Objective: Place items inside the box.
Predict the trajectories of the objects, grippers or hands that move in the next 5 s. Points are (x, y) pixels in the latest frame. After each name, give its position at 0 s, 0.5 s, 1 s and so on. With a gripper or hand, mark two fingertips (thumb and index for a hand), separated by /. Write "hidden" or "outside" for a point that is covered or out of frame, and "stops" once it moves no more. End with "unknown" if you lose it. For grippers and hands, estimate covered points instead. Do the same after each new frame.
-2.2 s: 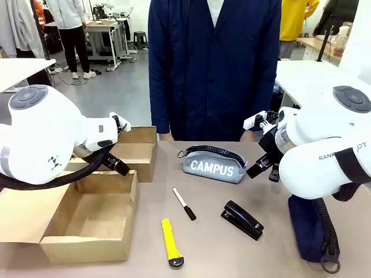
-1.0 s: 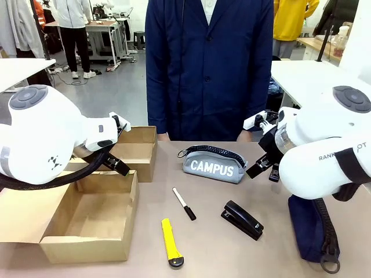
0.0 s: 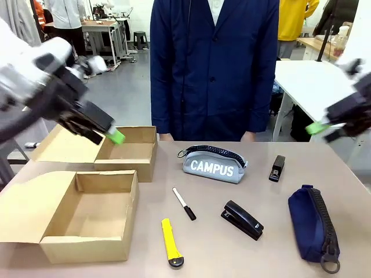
navy blue pencil case: (314, 226) (314, 226) (314, 226) (314, 226) (314, 226) (314, 226) (297, 193) (250, 131) (211, 104) (150, 121) (120, 139)
hand on the left: (173, 147)/(168, 157) (174, 147)/(169, 158) (173, 147)/(168, 158) (172, 148)/(167, 159) (171, 146)/(166, 156) (169, 143)/(165, 153) (174, 139)/(171, 147) (190, 118)/(188, 126) (197, 90)/(201, 101) (146, 106)/(140, 107) (124, 128)/(102, 120)
hand on the right: (241, 145)/(246, 155) (243, 145)/(248, 155) (244, 145)/(248, 156) (239, 133)/(242, 140) (265, 164)/(277, 172) (300, 206)/(323, 218) (298, 182)/(317, 191) (250, 119)/(262, 125) (204, 90)/(210, 103) (215, 109)/(215, 119) (232, 132)/(234, 139)
robot's left gripper: (124, 144)/(105, 142) outside/(3, 129) outside outside outside stops
robot's right gripper: (317, 142)/(301, 134) outside outside outside outside outside outside outside outside outside (322, 151)/(341, 170)

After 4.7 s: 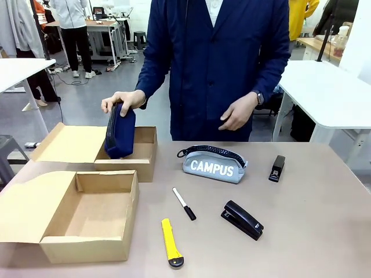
navy blue pencil case: (120, 130) (121, 145) (122, 148) stops
black stapler: (277, 169) (277, 169) (277, 169) (277, 169) (277, 169) (278, 169) (281, 171) (300, 157) (347, 169) (355, 177) (326, 188)
white marker with black cap: (184, 204) (184, 204) (184, 204) (184, 204) (184, 204) (184, 204) (184, 204) (184, 204) (184, 204) (185, 204) (163, 169)
hand on the left: (122, 115)/(109, 112) (125, 136)/(97, 125) (134, 144)/(114, 147) (145, 130)/(132, 133) (157, 116)/(151, 119) (147, 142)/(141, 151) (147, 142)/(141, 151) (162, 126)/(159, 132) (187, 144)/(184, 157) (192, 194)/(194, 209) (168, 168)/(171, 179)
hand on the right: (221, 119)/(219, 129) (239, 140)/(245, 147) (243, 143)/(248, 152) (238, 143)/(242, 152) (232, 142)/(237, 152) (232, 141)/(237, 151) (234, 142)/(238, 152) (236, 143)/(241, 153) (243, 143)/(248, 152) (247, 140)/(251, 148) (248, 142)/(251, 151)
robot's right gripper: outside (291, 152)/(311, 168) (275, 154)/(292, 169) (273, 159)/(290, 172) (270, 162)/(287, 176) (273, 172)/(277, 175) (273, 173)/(280, 178) (282, 166)/(284, 168) (341, 171)/(341, 171) (342, 180)/(342, 180) (321, 191)/(321, 191)

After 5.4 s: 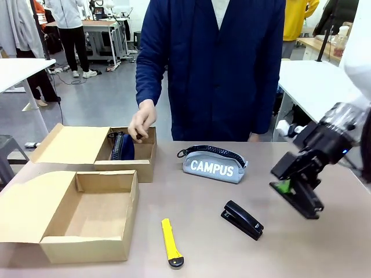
black stapler: (298, 198) (272, 198) (246, 198) (165, 195) (90, 196) (88, 192) (93, 202) (98, 204) (102, 207) (98, 212) (87, 224)
white marker with black cap: (141, 133) (142, 143) (143, 152) hidden hidden hidden hidden hidden hidden hidden hidden
hand on the left: (145, 130)/(147, 137) (148, 133)/(143, 142) (150, 137)/(140, 147) (157, 135)/(148, 145) outside outside outside outside outside outside outside
hand on the right: (248, 144)/(252, 155) (246, 144)/(250, 154) (244, 144)/(248, 154) outside (232, 144)/(236, 153) (231, 144)/(235, 152) (234, 144)/(238, 154) (233, 141)/(238, 149) (236, 140)/(242, 151) (252, 171)/(251, 187) (265, 224)/(254, 240)
robot's right gripper: (280, 195)/(280, 195) (271, 203)/(271, 203) (237, 190)/(237, 190) (170, 192)/(170, 192) (88, 190)/(88, 190) (84, 188)/(84, 188) (89, 196)/(89, 196) (100, 201)/(89, 197) (104, 202)/(85, 194) (111, 201)/(81, 188) (97, 205)/(65, 185)

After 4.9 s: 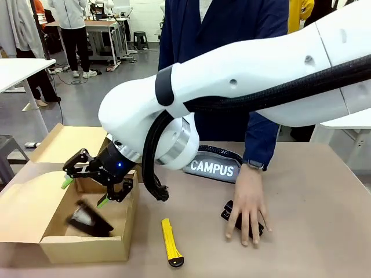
black stapler: (90, 220) (77, 239) stops
black stapler: (242, 220) (249, 210) (254, 160) hidden hidden hidden (144, 160) stops
hand on the left: outside outside outside outside outside outside (146, 155)/(134, 159) (171, 121)/(172, 129) (166, 143)/(162, 153) (148, 142)/(142, 151) (151, 142)/(145, 151)
hand on the right: (270, 230)/(256, 245) (246, 200)/(249, 218) (238, 140)/(249, 152) (217, 97)/(220, 111) (226, 112)/(229, 124) (234, 127)/(238, 137) (242, 141)/(247, 151) (239, 142)/(243, 152) (233, 141)/(238, 151) stops
robot's right gripper: (97, 206)/(64, 187) (104, 195)/(74, 174) (105, 194)/(76, 170) (112, 193)/(82, 169) (210, 130)/(203, 88) (315, 120)/(325, 78) (369, 201)/(363, 162) (369, 200)/(364, 160) (369, 199)/(364, 160) (369, 199)/(364, 160) (320, 189)/(301, 169)

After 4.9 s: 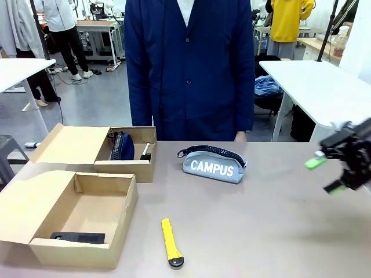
yellow utility knife: (172, 243) (172, 243) (172, 243) (172, 243) (173, 236) (173, 193) (144, 132) (111, 132) (110, 145) hidden hidden
hand on the left: (150, 142)/(144, 151) (154, 142)/(148, 151) (185, 125)/(181, 129) (191, 216)/(183, 228) (187, 234)/(181, 256) (182, 191)/(180, 208) (151, 131)/(148, 139) (113, 129)/(106, 132) (114, 142)/(109, 150) (117, 144)/(112, 158) (119, 137)/(112, 149)
hand on the right: (235, 143)/(239, 153) (235, 143)/(240, 153) (243, 142)/(248, 152) (243, 140)/(248, 147) (243, 138)/(247, 145) (243, 141)/(247, 149) (244, 142)/(248, 152) (243, 144)/(248, 153) (241, 142)/(246, 152) (238, 142)/(243, 152) (235, 142)/(239, 152)
robot's right gripper: (331, 194)/(314, 168) (318, 183)/(296, 172) (290, 152)/(275, 162) (304, 142)/(303, 152) (325, 152)/(326, 158) (316, 151)/(317, 159) (252, 143)/(246, 157) (220, 144)/(214, 159) (218, 144)/(212, 160) (213, 159)/(212, 163) (212, 161)/(212, 162)

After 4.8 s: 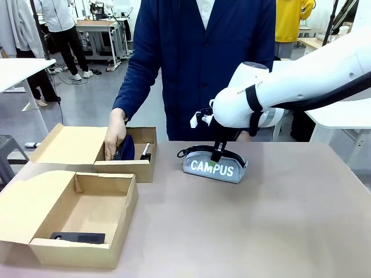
grey CAMPUS pencil case: (214, 164) (214, 164) (228, 158) (309, 168) (289, 178) (211, 195) (183, 201) (251, 200) (273, 201) (253, 203) (233, 205)
cardboard box with hinged lid: (104, 152) (104, 152) (104, 152) (104, 152) (104, 152) (104, 152) (104, 152) (104, 147) (109, 147) (116, 149) (123, 152)
hand on the left: (118, 145)/(111, 159) (121, 125)/(114, 134) (154, 125)/(148, 133) outside outside outside (119, 124)/(105, 125) (97, 107)/(93, 119) (99, 103)/(98, 119) (121, 110)/(118, 122) (143, 116)/(138, 125)
hand on the right: (237, 142)/(242, 152) (231, 143)/(235, 153) outside (226, 141)/(231, 151) (227, 142)/(232, 152) outside (108, 122)/(107, 139) (79, 129)/(76, 152) (81, 136)/(80, 159) (110, 142)/(113, 159) (139, 149)/(146, 160)
robot's right gripper: (214, 156)/(210, 165) (212, 160)/(211, 162) (227, 155)/(226, 155) (308, 163)/(306, 163) (288, 170)/(286, 170) (192, 180)/(189, 179) (184, 189)/(181, 188) (249, 176)/(245, 176) (322, 207)/(318, 207) (304, 206)/(300, 205) (219, 195)/(216, 195)

